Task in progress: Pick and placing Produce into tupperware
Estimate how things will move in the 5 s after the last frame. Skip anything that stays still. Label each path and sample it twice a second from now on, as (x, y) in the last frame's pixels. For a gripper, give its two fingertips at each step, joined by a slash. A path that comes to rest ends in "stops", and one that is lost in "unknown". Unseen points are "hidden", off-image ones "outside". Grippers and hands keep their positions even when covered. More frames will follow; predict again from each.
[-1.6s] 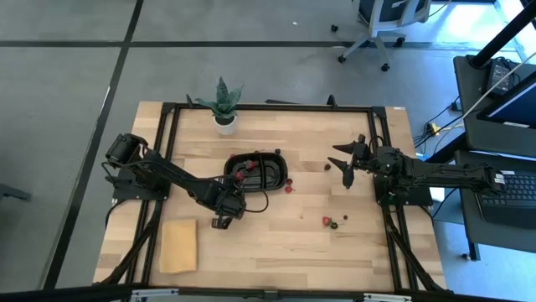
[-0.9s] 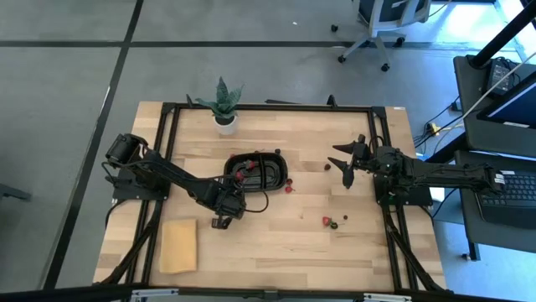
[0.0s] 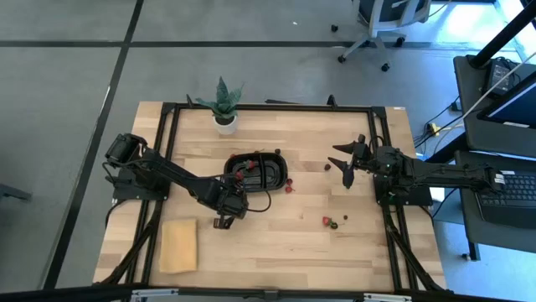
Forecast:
robot's left gripper: (233, 200)/(232, 205) (232, 200)/(232, 204) (231, 199)/(230, 204) (231, 201)/(231, 202) (231, 199)/(231, 199) (241, 171)/(241, 171) (243, 169)/(243, 169) (242, 171)/(242, 171) (243, 171)/(243, 172) (243, 169)/(243, 173) (241, 164)/(241, 173)

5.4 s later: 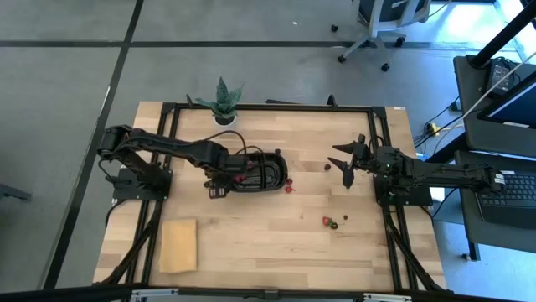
robot's left gripper: (219, 172)/(220, 180) (220, 173)/(221, 181) (213, 178)/(215, 186) (211, 178)/(213, 185) (214, 182)/(214, 182) (225, 190)/(225, 190) (248, 185)/(248, 185) (256, 173)/(256, 173) (252, 173)/(252, 173) (252, 173)/(252, 173) (254, 167)/(253, 174)

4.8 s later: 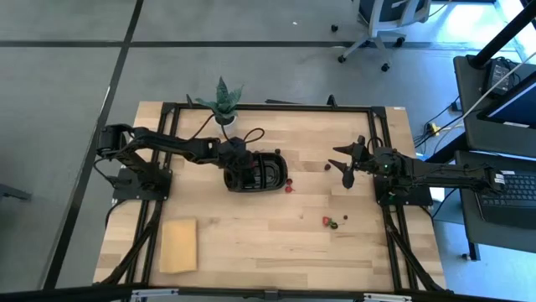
dark red cherry: (289, 181) (289, 181) (289, 181) (289, 181) (289, 181) (289, 181) (289, 181) (289, 181) (289, 181) (289, 177) (288, 168)
robot's left gripper: (253, 170)/(253, 176) (249, 161)/(249, 169) (237, 162)/(237, 170) (234, 165)/(234, 172) stops
robot's right gripper: (328, 160)/(333, 149) (327, 161)/(331, 150) (325, 164)/(326, 151) (304, 168)/(305, 155) (294, 175)/(295, 163) (291, 182)/(292, 171) (288, 185)/(289, 174) (285, 185)/(286, 174) (284, 184)/(284, 177) (284, 182)/(284, 179) (291, 178)/(291, 175)

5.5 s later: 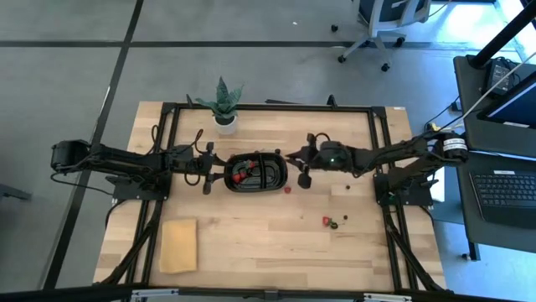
dark red cherry: (287, 159) (261, 156) (248, 171) (245, 177) stops
robot's left gripper: (233, 166)/(232, 174) (233, 166)/(232, 174) (232, 167)/(232, 174) (232, 166)/(232, 174) (232, 166)/(232, 174) (232, 166)/(232, 174) (231, 167)/(231, 174) (232, 167)/(232, 174) (229, 156)/(231, 163) stops
robot's right gripper: (284, 160)/(285, 157) (262, 156)/(263, 153) (244, 166)/(244, 163) (241, 171)/(241, 168) (241, 172)/(241, 168) (242, 174)/(243, 165) (262, 177)/(262, 167) (285, 157)/(287, 148) (291, 124)/(296, 116) (291, 125)/(295, 117) (290, 138)/(293, 130)

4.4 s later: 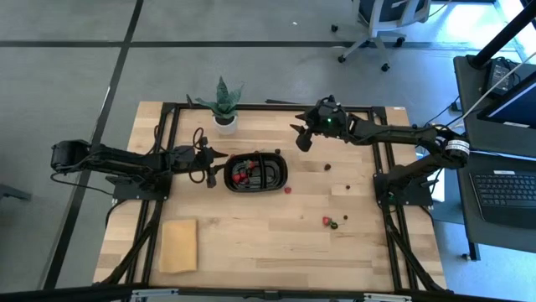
robot's right gripper: (291, 125)/(295, 117) (291, 131)/(294, 123) (292, 178)/(291, 169) (290, 192)/(290, 183) (287, 195)/(287, 186) (287, 197)/(287, 188) (286, 196)/(287, 190) (284, 197)/(284, 193) (275, 188)/(275, 183) (272, 172)/(272, 167) (273, 176)/(273, 169)

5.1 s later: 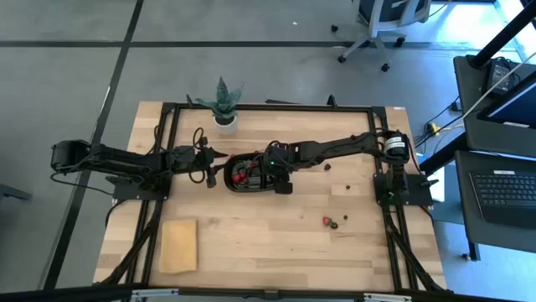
robot's right gripper: (273, 176)/(273, 169) (298, 177)/(299, 170) (314, 170)/(316, 162) (324, 170)/(327, 164) (325, 169)/(331, 159) (323, 168)/(328, 158) (324, 169)/(329, 158) (326, 167)/(332, 157) (327, 169)/(333, 159) (328, 169)/(331, 164) (317, 162)/(319, 159)

